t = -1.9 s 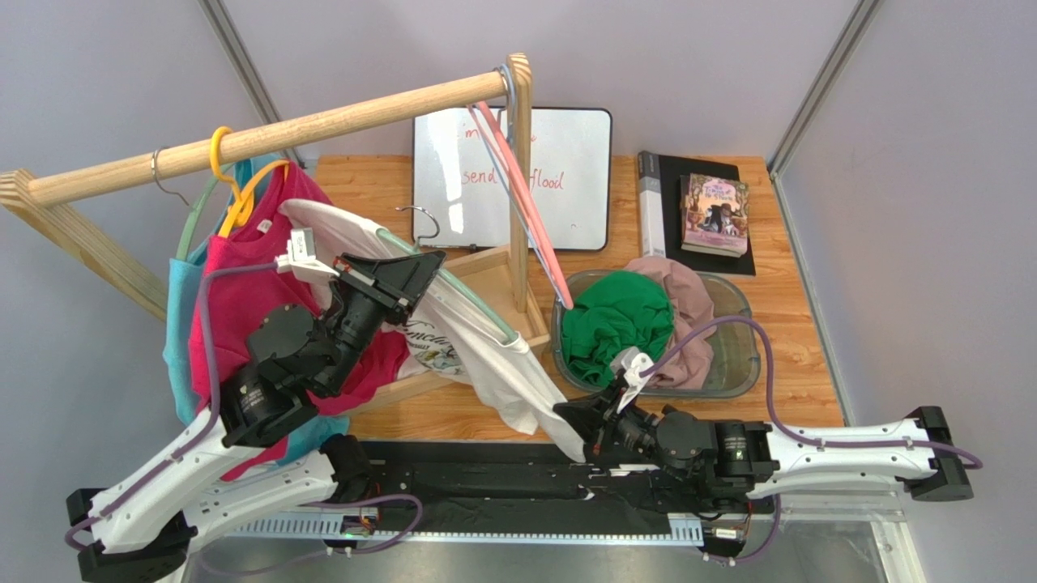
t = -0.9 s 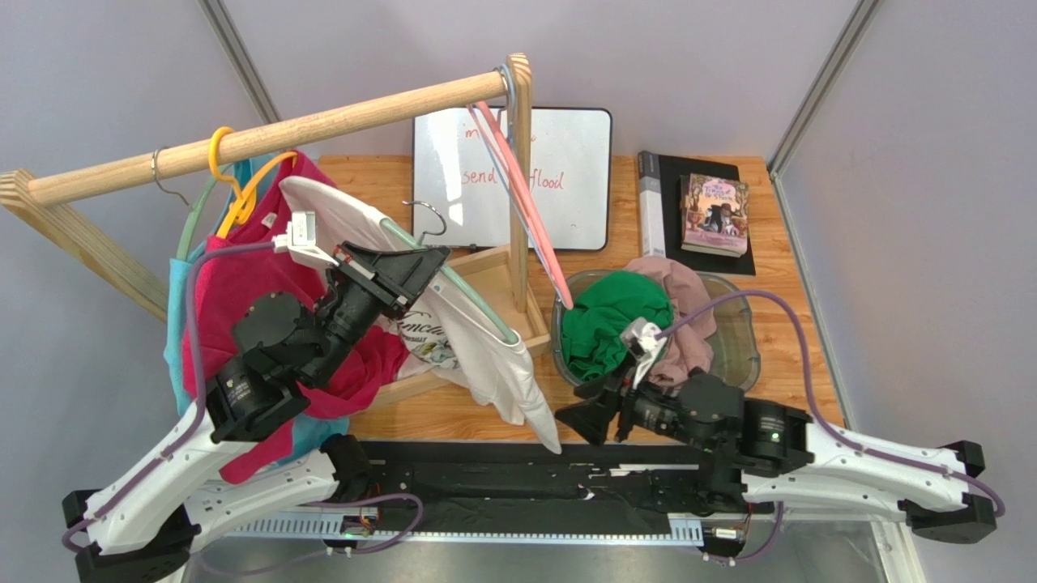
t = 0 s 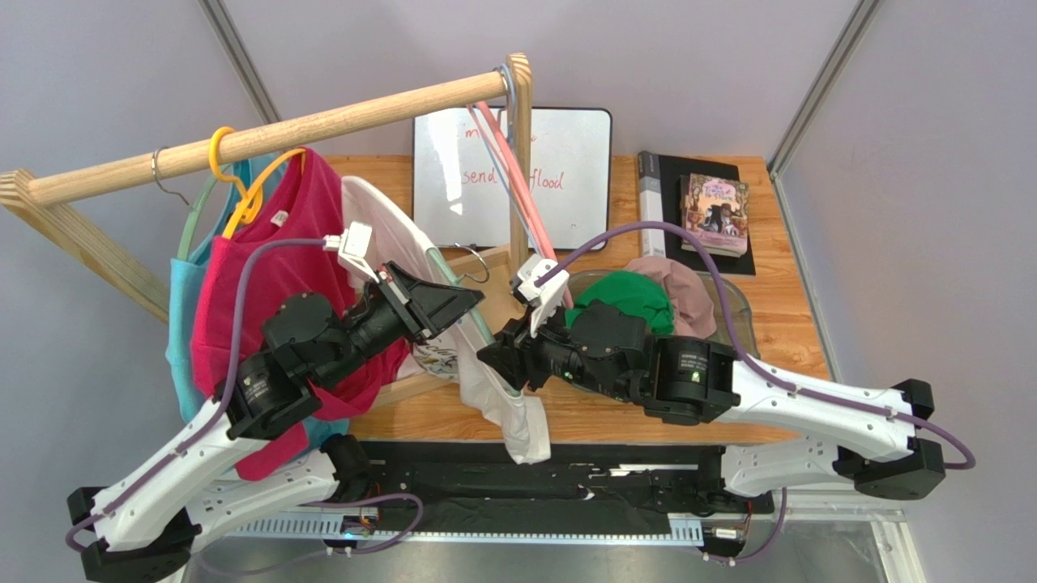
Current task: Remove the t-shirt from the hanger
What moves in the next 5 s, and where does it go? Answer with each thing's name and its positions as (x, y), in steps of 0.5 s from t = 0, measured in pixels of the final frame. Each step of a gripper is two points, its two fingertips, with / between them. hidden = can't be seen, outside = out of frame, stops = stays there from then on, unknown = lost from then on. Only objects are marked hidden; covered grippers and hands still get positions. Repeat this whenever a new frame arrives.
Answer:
white printed t-shirt: (446, 319) (454, 315) (457, 313) (457, 319) (454, 319) (452, 318) (474, 325) (493, 325) (487, 330) (481, 332) (478, 328)
mint green hanger: (444, 282) (461, 272) (467, 269) (465, 274) (460, 278) (454, 274) (490, 284) (522, 289) (510, 291) (499, 290) (493, 285)
red t-shirt: (284, 319) (281, 318) (285, 317) (295, 319) (296, 319) (299, 319) (301, 317) (295, 318) (301, 317) stops
robot's left gripper: (480, 293)/(480, 293) (480, 309)/(487, 309) (429, 278)/(440, 279) (447, 259)/(465, 260) (463, 270)/(463, 270) (466, 281)/(466, 281) (408, 285)/(437, 291) (386, 273)/(412, 275) (493, 284)/(518, 301) (474, 283)/(497, 295) (485, 268)/(485, 268)
robot's right gripper: (482, 349)/(493, 336) (496, 331)/(496, 330) (507, 332)/(507, 332) (503, 341)/(503, 340) (500, 338)/(500, 338) (491, 331)/(491, 330) (526, 346)/(526, 345) (578, 359)/(578, 358) (544, 354)/(544, 354) (539, 351)/(540, 351) (532, 346)/(533, 346)

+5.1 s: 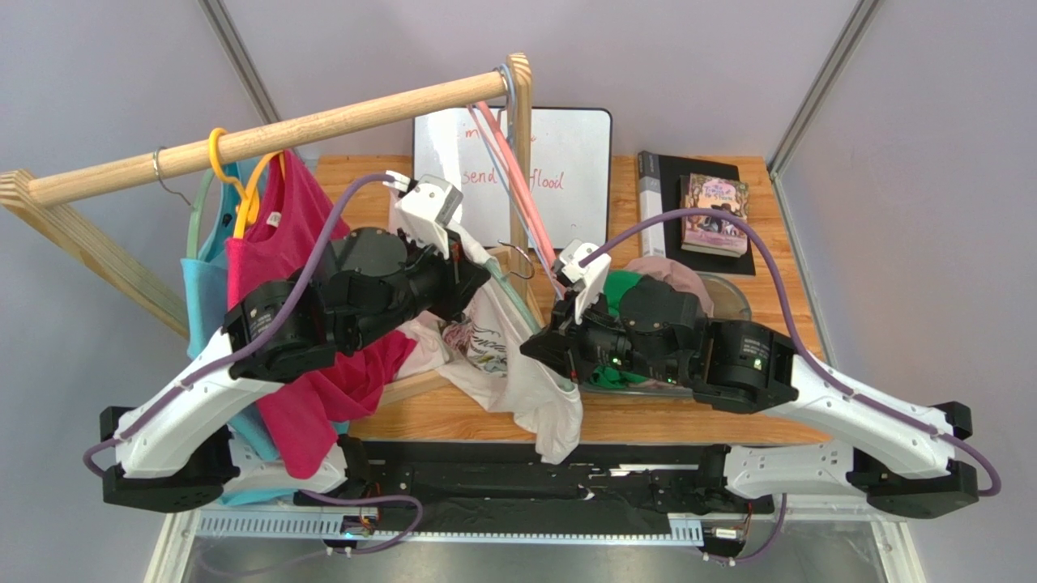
white printed t-shirt: (478, 327) (473, 327) (510, 333) (520, 341) (517, 337) (505, 342) (493, 339) (474, 319) (469, 317) (464, 317) (455, 308)
mint green hanger: (491, 283) (481, 279) (542, 298) (553, 306) (554, 309) (535, 321) (517, 305) (482, 277) (467, 272) (460, 270) (457, 262)
robot's left gripper: (488, 274)/(488, 274) (483, 289)/(485, 289) (359, 254)/(393, 250) (424, 250)/(454, 253) (411, 230)/(411, 230) (391, 210)/(391, 210) (374, 235)/(392, 236) (435, 286)/(449, 294) (446, 269)/(465, 276) (470, 272)/(470, 272) (417, 279)/(444, 287)
robot's right gripper: (528, 341)/(528, 341) (520, 339)/(521, 339) (589, 363)/(589, 363) (604, 378)/(604, 377) (612, 381)/(613, 380) (592, 394)/(592, 393) (564, 378)/(564, 378) (531, 340)/(531, 340) (504, 335)/(504, 334) (500, 331)/(500, 330) (490, 317)/(491, 317)

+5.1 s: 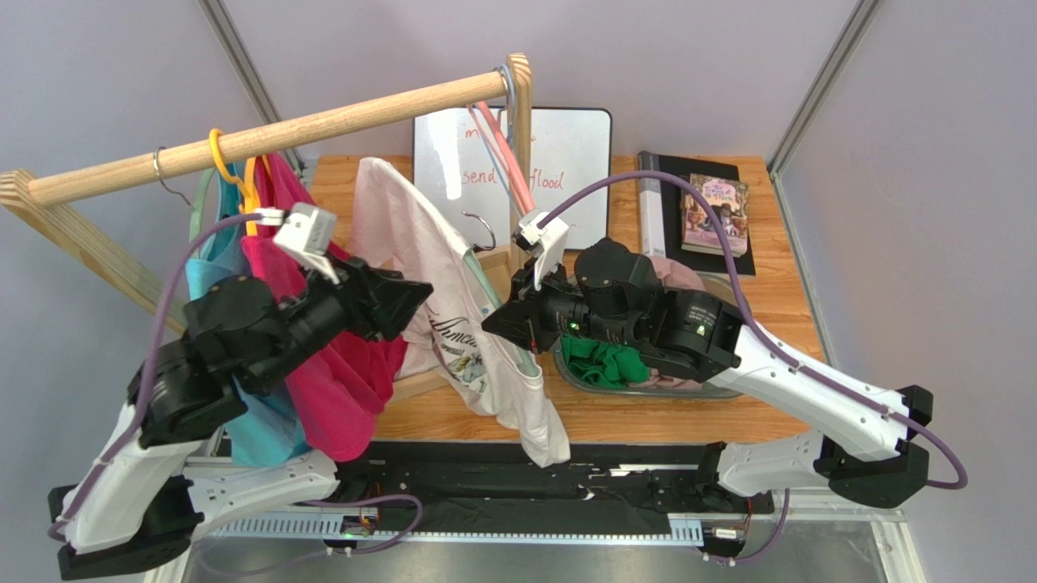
white printed t-shirt: (454, 306) (455, 314) (455, 315) (453, 313) (419, 302) (400, 309) (405, 313) (418, 316) (415, 314) (425, 308) (429, 312)
mint green hanger: (457, 261) (454, 269) (451, 273) (448, 270) (405, 253) (381, 259) (384, 258) (396, 264) (404, 266) (440, 273) (441, 287)
red t-shirt: (322, 313) (316, 314) (312, 313) (305, 314) (298, 320) (285, 326) (268, 328) (261, 330) (256, 330) (250, 324) (266, 320)
yellow hanger: (248, 191) (248, 191) (248, 191) (247, 191) (240, 193) (230, 196) (223, 201) (220, 202) (222, 202) (230, 197) (229, 196)
robot's left gripper: (406, 275)/(433, 285) (482, 276)/(486, 277) (463, 292)/(475, 294) (478, 278)/(487, 278) (452, 268)/(452, 268) (415, 254)/(415, 254) (420, 242)/(420, 242) (422, 238)/(422, 238) (425, 239)/(425, 239) (479, 260)/(479, 260) (478, 281)/(478, 281)
robot's right gripper: (489, 319)/(490, 318) (486, 325)/(487, 325) (486, 327)/(486, 327) (482, 329)/(482, 329) (486, 373)/(514, 336) (494, 415)/(517, 371) (491, 391)/(492, 389) (533, 378)/(533, 378) (500, 356)/(516, 346) (577, 398)/(599, 370) (510, 408)/(528, 376)

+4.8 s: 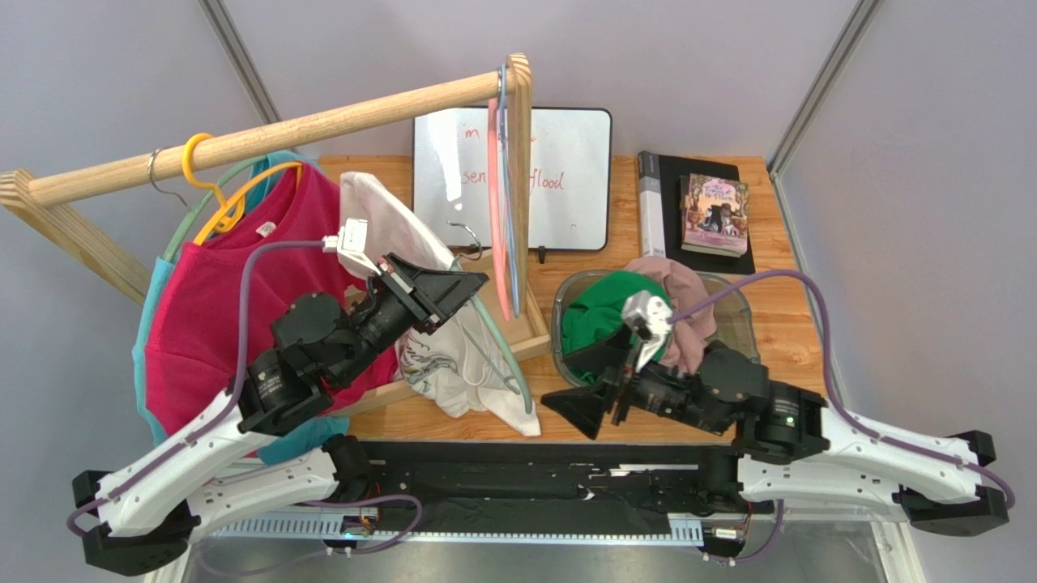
white printed t-shirt: (431, 311) (425, 313) (425, 316) (434, 316) (434, 324) (436, 327) (435, 328) (425, 324) (428, 342) (437, 355) (440, 356)
mint green hanger: (447, 287) (431, 288) (447, 290) (455, 284) (452, 291) (454, 294) (458, 298) (487, 307) (491, 245) (461, 166) (466, 164)
robot's left gripper: (484, 274)/(484, 274) (468, 281)/(468, 281) (447, 298)/(455, 295) (451, 303)/(476, 308) (410, 274)/(440, 276) (426, 284)/(459, 291) (451, 283)/(451, 283) (371, 231)/(371, 231) (394, 259)/(394, 259) (440, 299)/(440, 299) (439, 305)/(439, 305)
robot's right gripper: (541, 399)/(561, 361) (492, 409)/(505, 385) (514, 387)/(515, 386) (525, 387)/(526, 386) (525, 401)/(526, 399) (528, 405)/(529, 404) (532, 407)/(533, 405) (579, 412)/(579, 411) (576, 373)/(577, 371) (506, 279)/(508, 278) (507, 271)/(508, 271)

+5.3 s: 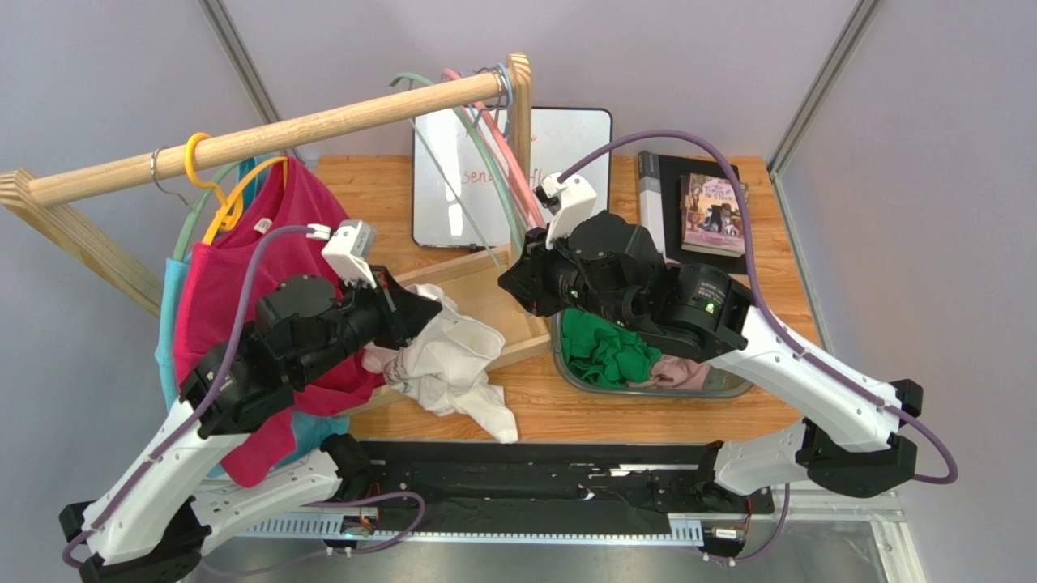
white printed t-shirt: (441, 356) (450, 360) (461, 362) (473, 366) (532, 341) (635, 299) (751, 258) (689, 300) (661, 324) stops
mint green hanger: (470, 167) (500, 197) (507, 193) (509, 193) (499, 196) (496, 197) (500, 198) (492, 199) stops
red t-shirt: (271, 322) (272, 322) (276, 321) (283, 317) (280, 319) (310, 307) stops
robot's left gripper: (439, 305)/(439, 305) (455, 306)/(455, 306) (520, 328)/(520, 328) (538, 334)/(538, 334) (487, 322)/(502, 326) (464, 320)/(483, 322) (457, 320)/(477, 321) (455, 320)/(474, 322) (417, 288)/(438, 294) (271, 243)/(304, 243) (164, 284)/(195, 278)
robot's right gripper: (508, 276)/(511, 274) (536, 370)/(569, 333) (499, 403)/(525, 357) (502, 355)/(516, 343) (614, 298)/(614, 298) (732, 212)/(732, 212) (850, 131)/(850, 131) (737, 176)/(737, 176) (671, 323)/(671, 323) (640, 326)/(685, 336) (608, 367)/(650, 362)

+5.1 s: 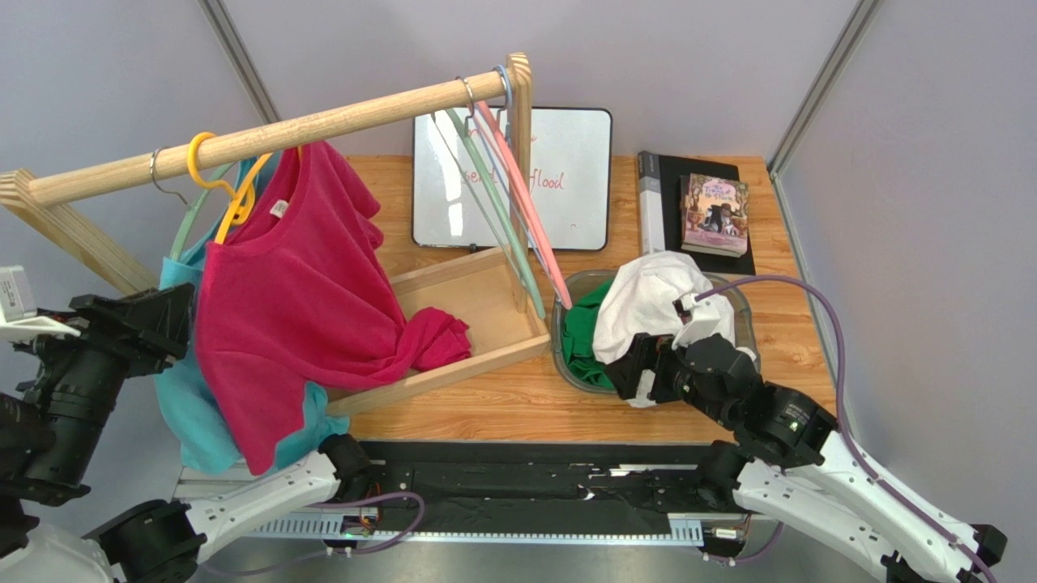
red t-shirt: (305, 306) (321, 304) (331, 311) (336, 311) (334, 298) (344, 297) (379, 336) (407, 351) (413, 364) stops
yellow hanger: (235, 191) (233, 191) (234, 194) (237, 194) (246, 183) (297, 191) (382, 250) (436, 289) (465, 318) (469, 328) (470, 329)
robot's left gripper: (163, 288)/(193, 282) (221, 290)/(248, 289) (191, 269)/(214, 268) (256, 251)/(281, 251) (288, 262)/(293, 261) (275, 268)/(275, 268) (374, 333)/(374, 333) (410, 357)/(410, 357) (422, 380)/(422, 380) (425, 388)/(426, 389) (426, 388)/(426, 388)
robot's right gripper: (606, 370)/(647, 364) (595, 384)/(633, 372) (601, 378)/(640, 363) (601, 383)/(640, 368) (601, 385)/(638, 370) (601, 386)/(638, 369) (552, 415)/(572, 378) (509, 399)/(537, 365) (523, 333)/(558, 311) (514, 326)/(542, 295) (528, 308)/(528, 308)

